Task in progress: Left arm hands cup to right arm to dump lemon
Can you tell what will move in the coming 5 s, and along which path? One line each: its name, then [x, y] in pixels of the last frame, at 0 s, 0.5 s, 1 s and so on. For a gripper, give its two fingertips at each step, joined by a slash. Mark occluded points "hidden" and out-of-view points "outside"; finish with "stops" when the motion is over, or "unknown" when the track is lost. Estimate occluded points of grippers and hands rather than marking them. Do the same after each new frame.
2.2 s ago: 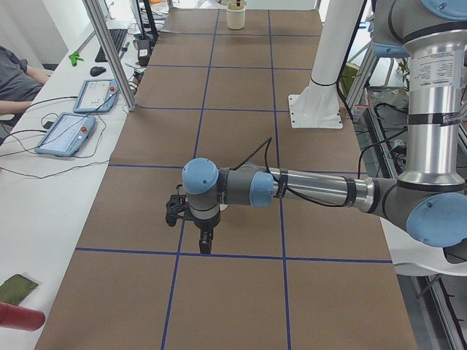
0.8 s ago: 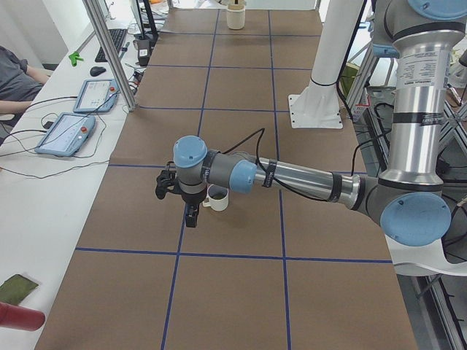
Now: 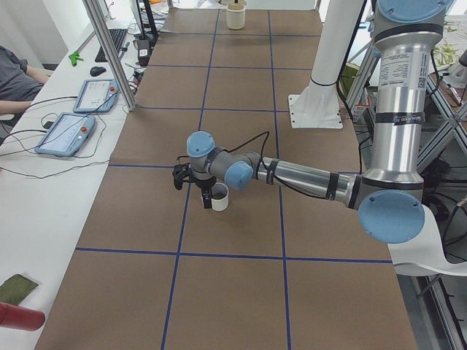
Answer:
white mug: [217, 198] [217, 198] [217, 198] [217, 198] [212, 188] [204, 174] [190, 138] [180, 103] [182, 91] [184, 81] [186, 78]
robot's left gripper: [208, 206]/[207, 186] [215, 208]/[214, 189] [217, 211]/[217, 192] [217, 210]/[217, 195] [217, 200]/[217, 199] [204, 178]/[204, 177] [185, 134]/[185, 133] [183, 104]/[182, 104] [183, 91]/[183, 90] [187, 82]/[186, 82] [187, 77]/[187, 77]
robot's right gripper: [236, 5]/[234, 0] [236, 5]/[234, 1] [236, 5]/[234, 1] [235, 5]/[234, 1] [233, 4]/outside [228, 2]/outside [218, 6]/[217, 2] [209, 24]/[206, 18] [205, 31]/[199, 25] [205, 40]/[197, 33] [212, 57]/[204, 49]

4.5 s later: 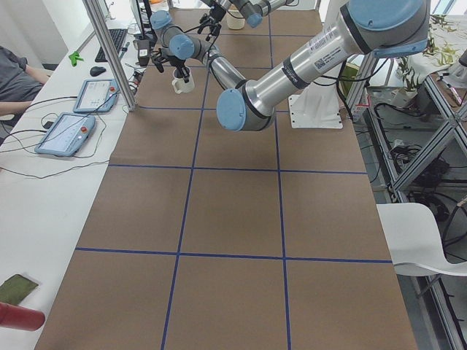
white mug: [184, 81] [186, 78] [188, 75] [190, 72] [190, 76] [194, 76] [199, 73] [202, 72] stops
robot's left gripper: [187, 83]/[186, 82] [187, 77]/[187, 77] [191, 74]/[191, 73] [193, 74]/[193, 73] [193, 77]/[193, 76] [196, 77]/[196, 77] [202, 75]/[201, 74] [205, 71]/[205, 70] stops
robot's right gripper: [205, 39]/[197, 33] [212, 56]/[204, 48] [214, 63]/[205, 55] [215, 67]/[206, 59] [214, 70]/[205, 62] stops

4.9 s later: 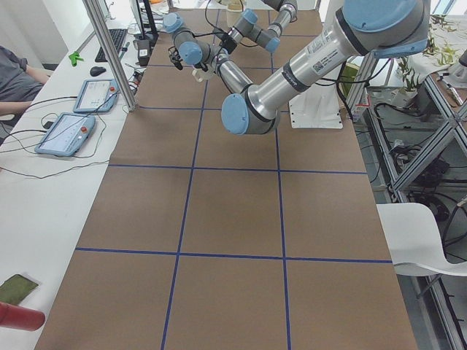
white mug: [204, 71] [206, 70] [209, 69] [209, 69] [209, 69] [209, 69] hidden hidden hidden [205, 9] [216, 4]
robot's left gripper: [206, 71]/[206, 70] [208, 70]/[207, 69] [211, 69]/[211, 69] [213, 68]/[212, 68] [213, 68]/[213, 68] [214, 69]/[212, 66] [214, 71]/[207, 59] [203, 71]/[195, 58] [193, 76]/[185, 62] [187, 81]/[179, 67] [187, 81]/[179, 66]
robot's right gripper: [212, 71]/[203, 62] [212, 71]/[203, 62] [212, 72]/[203, 63] [212, 72]/[203, 63] [211, 72]/[203, 64] [210, 72]/[203, 64] [210, 71]/[202, 63] [204, 67]/[198, 58] [196, 49]/[192, 41] [204, 18]/[203, 10] [215, 4]/outside

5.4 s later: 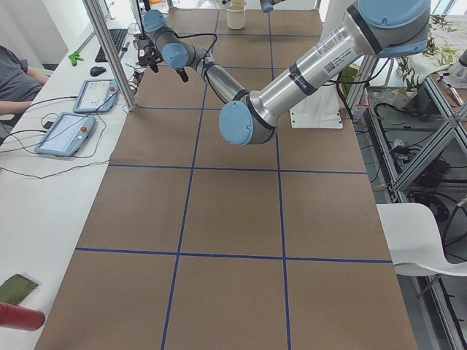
white mug: [226, 1] [230, 2] [234, 4] stops
robot's left gripper: [186, 81]/[178, 67] [186, 81]/[178, 67] [185, 82]/[177, 67] [183, 82]/[175, 68] [181, 82]/[174, 68] [180, 82]/[174, 67] [180, 82]/[173, 68] [178, 82]/[172, 67] [176, 79]/[170, 64] stops
robot's right gripper: [221, 4]/[221, 4] [228, 5]/[229, 8] [232, 3]/[233, 9] outside/[234, 7] outside/[232, 7] outside/[235, 3] outside outside outside outside outside

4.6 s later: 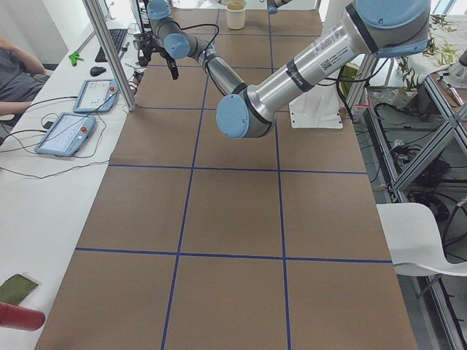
robot's left gripper: [175, 79]/[170, 64] [175, 79]/[170, 64] [175, 79]/[170, 64] [176, 78]/[171, 63] [178, 80]/[173, 65] [179, 81]/[174, 66] [181, 83]/[176, 68] stops
robot's right gripper: outside outside outside outside outside outside outside outside outside [181, 6]/[181, 2] [178, 34]/[178, 27]

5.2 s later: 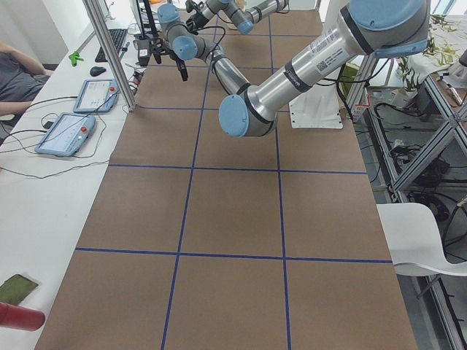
robot's left gripper: [185, 81]/[180, 66] [188, 76]/[182, 62] [194, 72]/[188, 57] [199, 70]/[193, 55] [203, 68]/[197, 53] [208, 69]/[203, 55] [208, 70]/[204, 59] [208, 70]/[206, 63] stops
robot's right gripper: [181, 40]/[180, 32] [188, 55]/[187, 44] [195, 63]/[194, 51] [202, 68]/[201, 56] stops

